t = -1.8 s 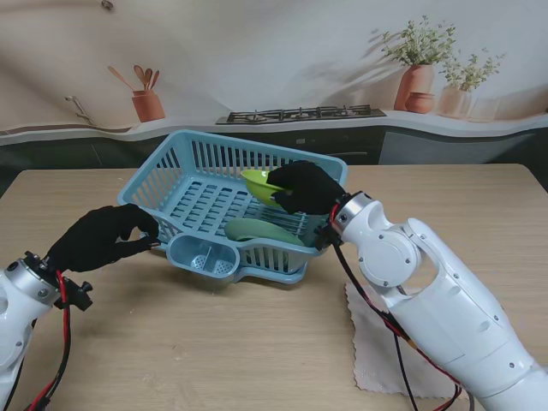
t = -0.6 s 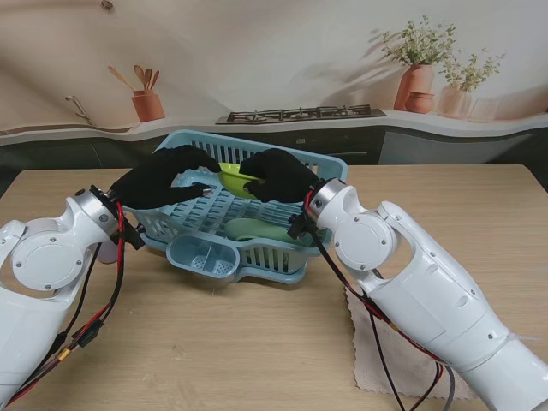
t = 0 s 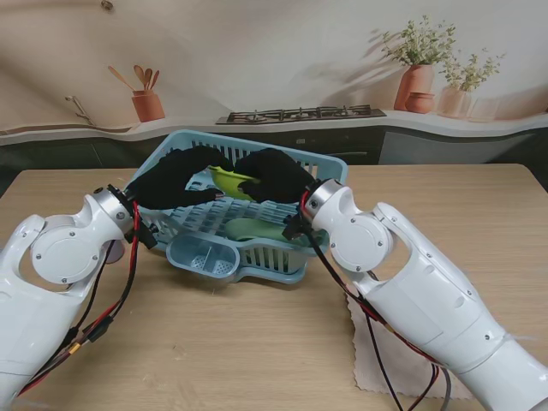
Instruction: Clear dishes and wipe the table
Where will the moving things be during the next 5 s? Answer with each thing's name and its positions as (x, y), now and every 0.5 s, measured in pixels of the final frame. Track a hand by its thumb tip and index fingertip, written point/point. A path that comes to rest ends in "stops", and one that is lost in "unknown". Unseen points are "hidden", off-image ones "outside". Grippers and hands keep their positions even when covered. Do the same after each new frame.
lime green bowl: (236, 182) (233, 186) (230, 189) (226, 189) (219, 186) (214, 179) (217, 173) (221, 172) (225, 173) (229, 175) (236, 177)
left robot hand: (223, 194)/(233, 169) (224, 193)/(229, 170) (226, 196)/(224, 174) (224, 197)/(220, 175) (219, 197)/(214, 174) (216, 190)/(211, 169) (220, 185)/(216, 164) (225, 182)/(222, 161) (230, 181)/(227, 161) (236, 182)/(233, 163) (245, 182)/(243, 163)
right robot hand: (239, 187)/(235, 170) (235, 187)/(232, 170) (235, 186)/(231, 170) (233, 186)/(226, 171) (234, 189)/(225, 168) (263, 192)/(251, 168) (301, 201)/(290, 175) (334, 213)/(330, 192) (353, 227)/(353, 210) (363, 239)/(364, 223) (362, 242)/(362, 226)

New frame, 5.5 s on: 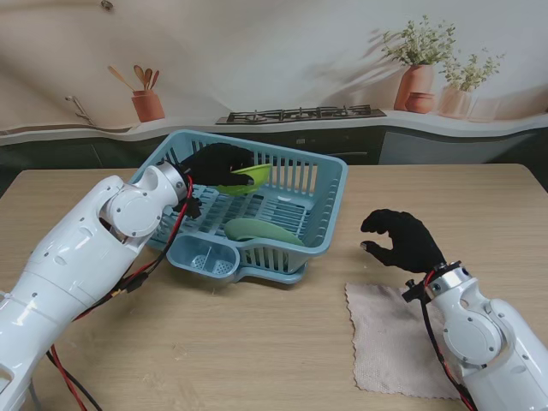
lime green bowl: (243, 178) (242, 177) (241, 177) (242, 185) (242, 191) (243, 194) (243, 195) (242, 203) stops
left robot hand: (253, 182)/(253, 163) (254, 181)/(253, 163) (255, 180)/(253, 163) (256, 186)/(254, 170) (254, 192)/(253, 176) (254, 196)/(253, 182) (254, 200)/(253, 188) (256, 199)/(253, 190) (255, 191)/(252, 183) (248, 185)/(246, 176) (225, 183)/(224, 173)

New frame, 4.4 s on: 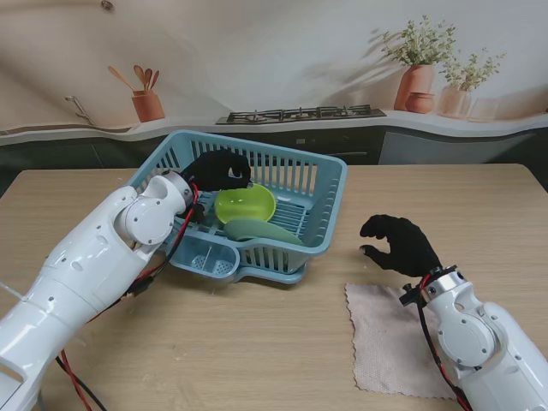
left robot hand: (252, 185)/(249, 176) (228, 183)/(227, 173) (205, 181)/(206, 170) (175, 183)/(173, 173) (146, 191)/(145, 181) (122, 202)/(121, 192) (108, 221)/(108, 208) (97, 236)/(97, 216) (100, 248)/(87, 224) (105, 250)/(95, 225) (109, 249)/(103, 224)
right robot hand: (359, 248)/(360, 234) (361, 251)/(362, 237) (363, 254)/(364, 239) (363, 256)/(364, 244) (362, 258)/(363, 246) (361, 261)/(361, 248) (362, 265)/(361, 251) stops

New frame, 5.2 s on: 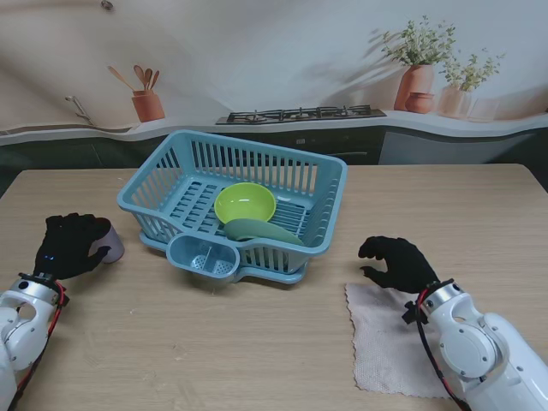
purple cup: (103, 241) (103, 241) (104, 241) (100, 238) (94, 234) (89, 224) (93, 206) (92, 182) (119, 166) (145, 152) (182, 155)
left robot hand: (110, 247)/(104, 224) (109, 250)/(100, 226) (107, 252)/(91, 230) (108, 249)/(88, 230) (105, 243)/(83, 227) (102, 230)/(84, 214) (106, 212)/(89, 193) (104, 189)/(93, 168) (130, 174)/(120, 149) (154, 159)/(146, 131) (190, 161)/(185, 134)

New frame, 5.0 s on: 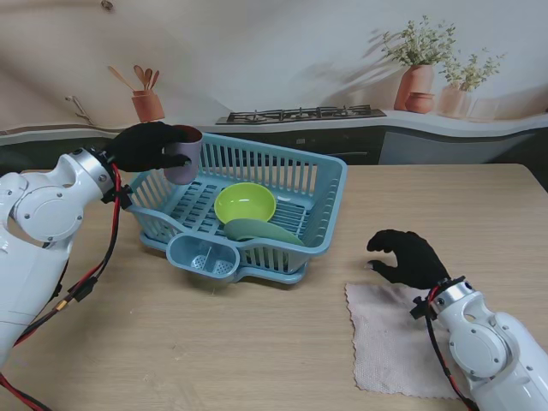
purple cup: (182, 155) (195, 164) (199, 165) (203, 167) (204, 169) (204, 170) (201, 171) (198, 171) (194, 175) (195, 180) (196, 183)
left robot hand: (190, 161)/(185, 134) (205, 170)/(201, 143) (210, 170)/(206, 144) (214, 170)/(210, 147) (216, 172)/(213, 149) (217, 173)/(217, 151) (214, 175)/(216, 154) (211, 174)/(208, 154) (207, 177)/(205, 158) (209, 180)/(209, 163) (211, 181)/(212, 166)

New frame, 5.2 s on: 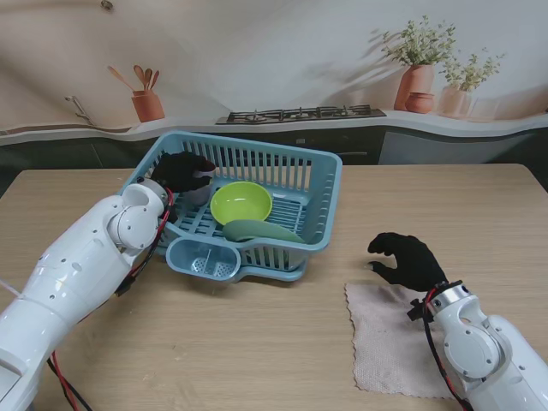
purple cup: (197, 183) (196, 184) (195, 185) (192, 189) stops
left robot hand: (211, 181)/(212, 166) (213, 177)/(212, 166) (213, 175)/(208, 164) (213, 174)/(205, 162) (215, 172)/(207, 161) (217, 166)/(211, 157) (213, 158)/(209, 147) (195, 165)/(190, 155) (175, 182)/(166, 171) (157, 200)/(147, 188) (147, 214)/(137, 202)

